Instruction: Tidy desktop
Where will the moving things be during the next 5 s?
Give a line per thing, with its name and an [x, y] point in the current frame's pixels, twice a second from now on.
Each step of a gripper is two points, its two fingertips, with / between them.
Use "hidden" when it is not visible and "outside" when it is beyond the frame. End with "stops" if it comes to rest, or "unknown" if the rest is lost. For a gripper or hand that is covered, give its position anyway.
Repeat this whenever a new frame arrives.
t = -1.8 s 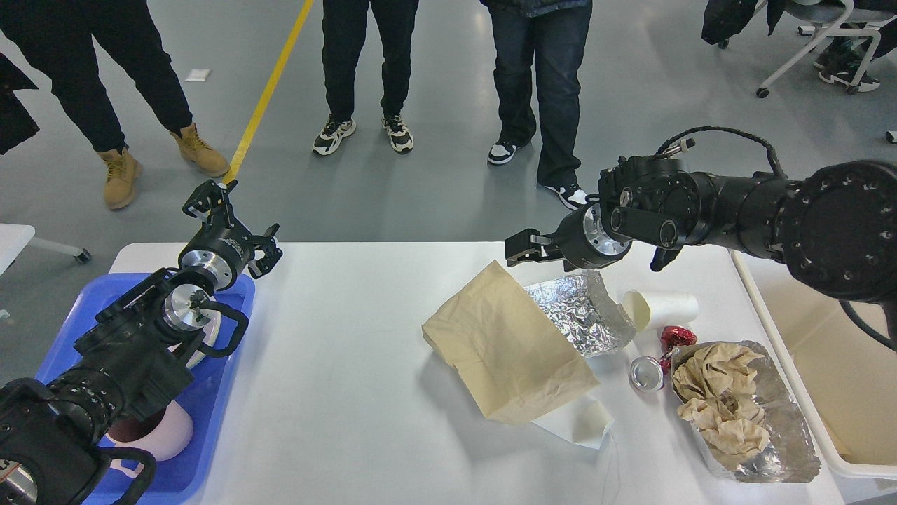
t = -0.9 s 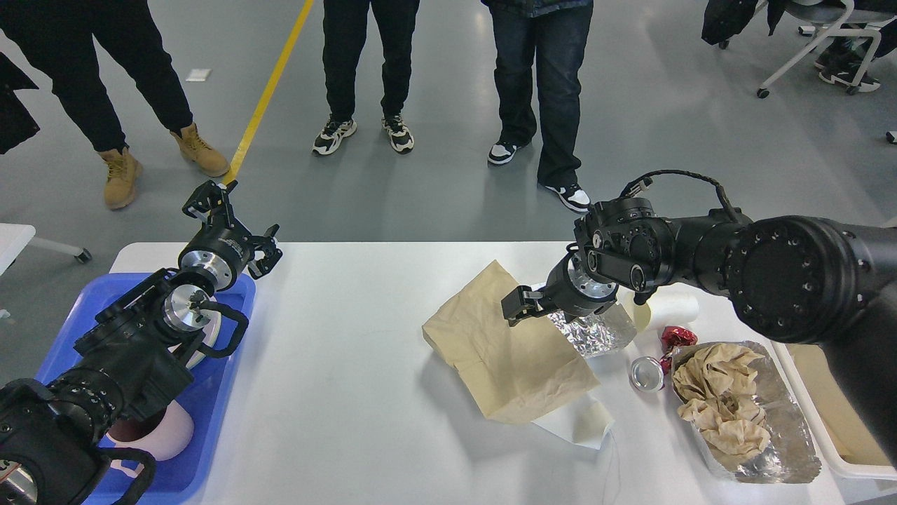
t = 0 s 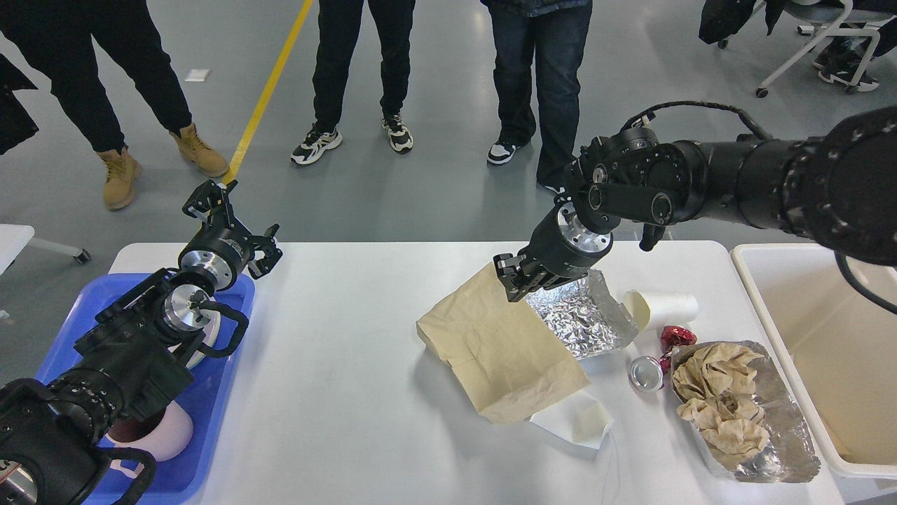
brown paper bag: [500, 346] [500, 346] [500, 346] [500, 346] [500, 346] [500, 346] [491, 350] [477, 355] [470, 349] [478, 243] [554, 120]
robot's right gripper: [510, 298]/[510, 298] [489, 303]/[532, 304] [499, 275]/[557, 273] [545, 287]/[608, 272] [558, 348]/[611, 340] [539, 368]/[590, 362] [522, 376]/[562, 372] [538, 380]/[538, 380] [537, 382]/[537, 382] [519, 280]/[519, 280] [605, 116]/[605, 116]

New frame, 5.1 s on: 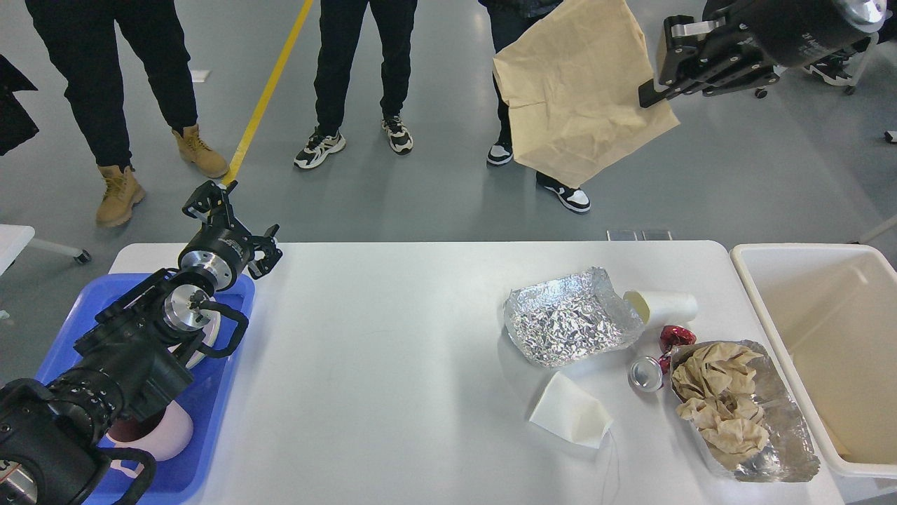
brown paper bag: [583, 87] [761, 144] [866, 257] [863, 346] [833, 391] stops
robot's right gripper: [634, 102]/[634, 102] [822, 150]/[822, 150] outside [893, 308]/outside [746, 162]/[813, 165] [590, 163]/[664, 162] [566, 158]/[645, 154] [573, 179]/[650, 176] [573, 180]/[650, 177] [571, 189]/[647, 186] [571, 220]/[643, 224]

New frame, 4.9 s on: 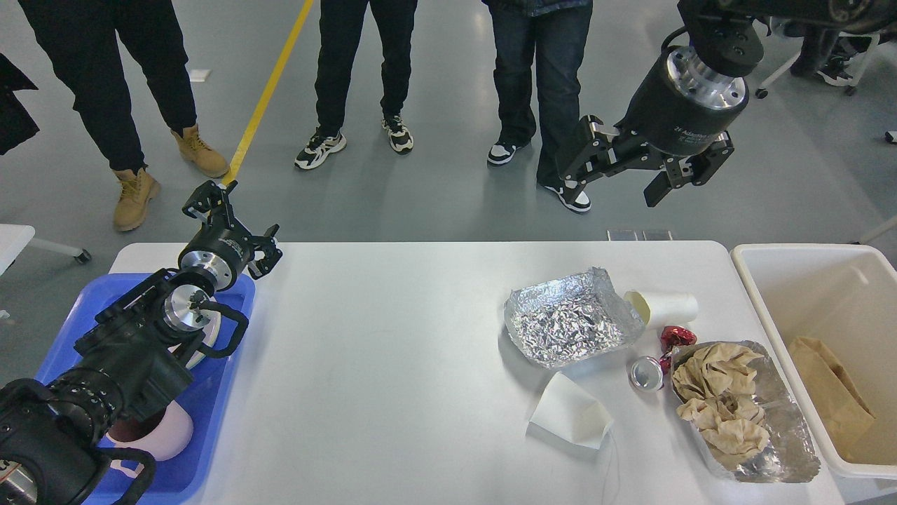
brown paper bag: [833, 391] [833, 391] [833, 391] [833, 391] [833, 391] [833, 391] [833, 391] [833, 391] [833, 391] [837, 395] [849, 402]
empty foil tray: [570, 318] [570, 318] [570, 318] [570, 318] [559, 305] [547, 292] [560, 218] [627, 78] [829, 202] [873, 343] [846, 396]
flattened white paper cup: [572, 412] [572, 412] [572, 412] [572, 412] [576, 422] [579, 432] stops
robot's right gripper: [570, 203]/[644, 204] [580, 302]/[638, 319] [585, 347]/[621, 367] [571, 339]/[600, 365] [584, 358]/[590, 364] [575, 363]/[575, 363] [586, 257]/[586, 257] [665, 108]/[665, 108] [873, 222]/[873, 222] outside [829, 225]/[871, 271]

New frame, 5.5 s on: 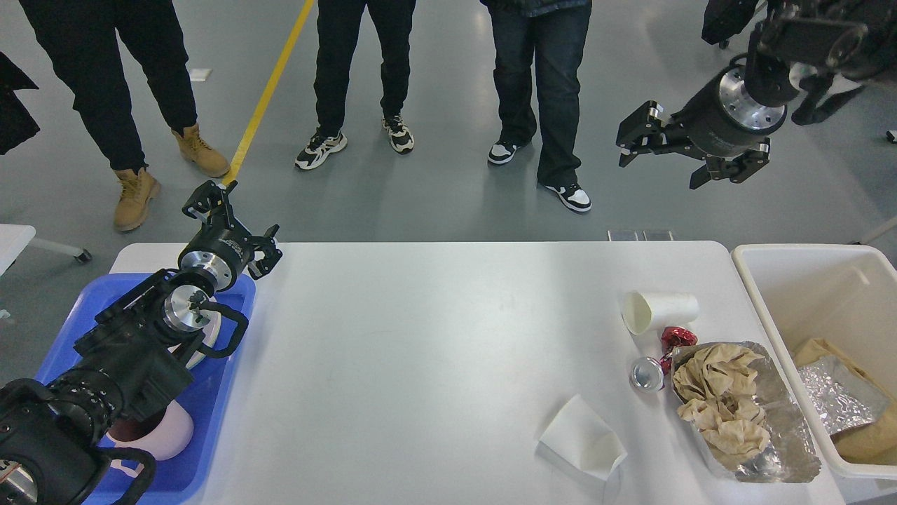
flattened white paper cup: [582, 438] [582, 438] [582, 438] [582, 438] [582, 436] [586, 427] [578, 397] [564, 253] [612, 113] [781, 131] [813, 239]
robot's right gripper: [623, 162]/[688, 181] [591, 98]/[674, 109] [581, 255]/[647, 250] [581, 435]/[633, 408] [592, 451]/[643, 428] [617, 449]/[617, 449] [612, 418]/[612, 418] [593, 292]/[593, 292] [641, 141]/[641, 141] [797, 135]/[797, 135] [862, 253]/outside

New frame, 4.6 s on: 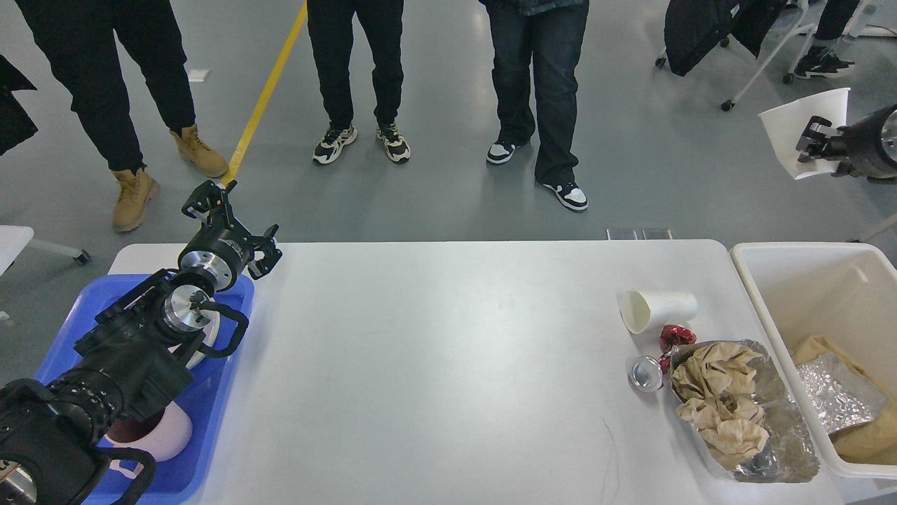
flattened white paper cup: [807, 133] [811, 263] [805, 365] hidden hidden hidden hidden hidden hidden hidden hidden
white paper cup: [660, 310] [660, 310] [660, 310] [660, 310] [660, 310] [660, 310] [660, 310] [660, 310] [652, 307] [641, 285] [667, 202]
robot's right gripper: [812, 153]/[812, 153] [869, 269]/outside [867, 288]/outside [718, 127]/[785, 130] [644, 166]/[719, 171] [632, 217]/[699, 225] [615, 292]/[670, 293] [636, 312]/[677, 310] [664, 321]/[673, 320] [663, 307]/[663, 307] [692, 218]/[692, 218]

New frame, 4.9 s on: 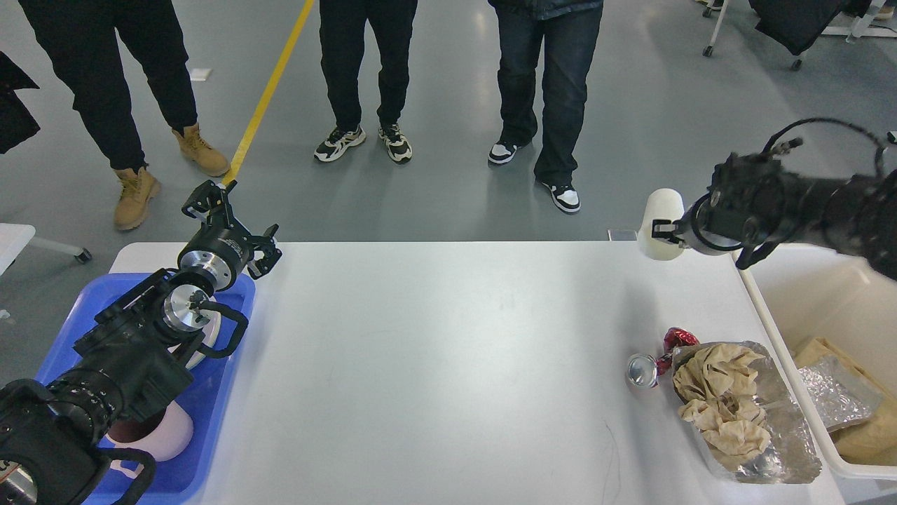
white paper cup: [662, 224] [681, 144] [788, 164] [866, 278] hidden hidden hidden hidden hidden hidden hidden
robot's right gripper: [680, 247]/[680, 247] [720, 142]/[720, 142] [797, 153]/[797, 153] outside [891, 346]/outside [772, 212]/[838, 230] [671, 179]/[744, 196] [676, 140]/[761, 155] [730, 260]/[811, 280] [793, 390]/[867, 425] [798, 447]/[869, 486]

